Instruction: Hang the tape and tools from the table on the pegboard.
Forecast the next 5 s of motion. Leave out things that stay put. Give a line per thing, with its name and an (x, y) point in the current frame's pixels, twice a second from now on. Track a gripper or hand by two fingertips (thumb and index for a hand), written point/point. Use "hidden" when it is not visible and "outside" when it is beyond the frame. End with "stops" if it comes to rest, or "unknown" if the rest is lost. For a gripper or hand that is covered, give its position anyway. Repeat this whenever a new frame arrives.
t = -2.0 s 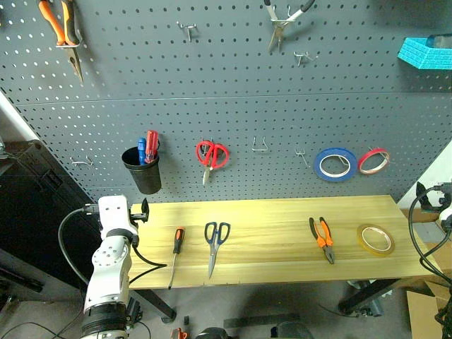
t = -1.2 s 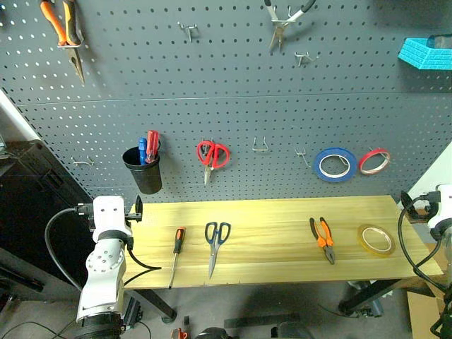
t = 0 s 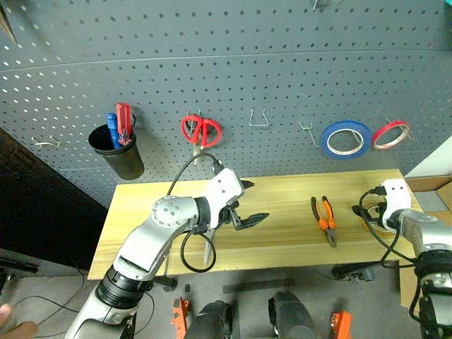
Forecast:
yellow tape roll: (378, 216) (376, 211) (373, 210) (376, 199) (358, 162) (320, 128) (305, 129) (296, 131) (292, 130) (288, 131) (285, 131)
orange and black pliers: (325, 220) (324, 215) (323, 215) (325, 216) (324, 216) (323, 216) (318, 214) (317, 212) (316, 210) (316, 208) (280, 186)
blue-handled scissors: (210, 229) (208, 225) (207, 225) (209, 225) (208, 225) (209, 225) (205, 225) (203, 226) (201, 227) (198, 227) (196, 230)
orange and black screwdriver: (169, 242) (167, 239) (165, 239) (167, 239) (166, 239) (166, 239) (163, 240) (161, 241) (159, 242) (157, 244) (154, 245)
left gripper: (255, 184)/(270, 214) (266, 187)/(278, 220) (260, 191)/(272, 223) (251, 187)/(264, 218) (242, 177)/(258, 208) (236, 175)/(251, 206) (232, 185)/(243, 217) (237, 191)/(244, 225) (239, 194)/(246, 228) (239, 194)/(246, 228) (199, 177)/(219, 200)
right gripper: (352, 208)/(381, 206) (352, 215)/(379, 213) (358, 217)/(369, 214) (360, 212)/(366, 209) (336, 179)/(344, 174) (300, 160)/(314, 152) (294, 197)/(318, 184) (302, 192)/(324, 191) (307, 201)/(326, 200) (311, 208)/(323, 206) (274, 191)/(288, 186)
human hand on the left: (7, 307)/(35, 326) (53, 295)/(70, 317) (33, 308)/(54, 328) outside outside outside outside outside outside outside outside

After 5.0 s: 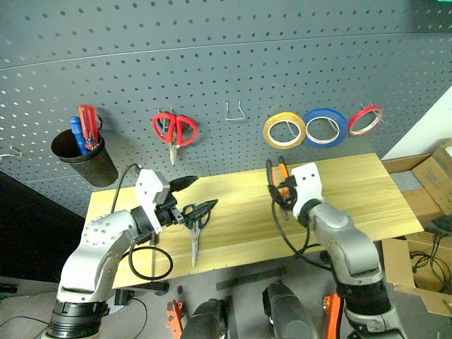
orange and black pliers: (280, 186) (232, 81) (226, 78) (229, 86) (233, 99) (238, 100) (245, 100) stops
blue-handled scissors: (196, 230) (197, 227) (195, 228) (194, 228) (194, 228) (197, 227) (201, 225) (198, 219) (199, 205) (201, 161) (190, 136)
orange and black screwdriver: (154, 245) (156, 242) (154, 243) (153, 243) (153, 243) (155, 241) (160, 239) stops
left gripper: (199, 177)/(219, 200) (173, 163)/(198, 182) (184, 155)/(209, 174) (188, 152)/(214, 171) (186, 156)/(213, 173) (177, 227)/(202, 236) (186, 231)/(211, 234) (192, 227)/(203, 228) (196, 216)/(201, 218) (199, 175)/(203, 179) (193, 150)/(197, 153)
right gripper: (274, 191)/(288, 186) (226, 99)/(242, 94) (221, 97)/(235, 91) (221, 108)/(239, 102) (222, 128)/(250, 121) (229, 212)/(244, 184) (228, 215)/(244, 187) (234, 211)/(251, 185) (259, 200)/(277, 171) (268, 200)/(284, 167) (264, 188)/(281, 155)

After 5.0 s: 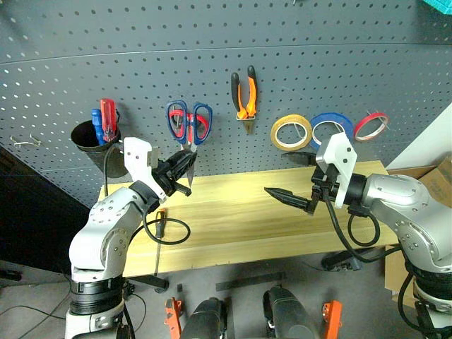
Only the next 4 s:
orange and black screwdriver: (159, 238) (158, 238) (158, 238) (160, 237) (156, 213) (153, 183) (140, 127) (89, 80) (90, 116)
left gripper: (193, 150)/(197, 153) (196, 155)/(200, 157) (173, 162)/(196, 167) (140, 220)/(164, 225) (145, 202)/(162, 204) (147, 173)/(159, 174) (136, 119)/(145, 119) (82, 72)/(94, 70) (59, 81)/(94, 80)
right gripper: (264, 188)/(281, 155) (260, 180)/(278, 146) (254, 175)/(273, 141) (240, 205)/(259, 181) (238, 203)/(255, 174) (240, 199)/(254, 164) (242, 194)/(254, 153) (237, 187)/(248, 144) (233, 182)/(243, 137)

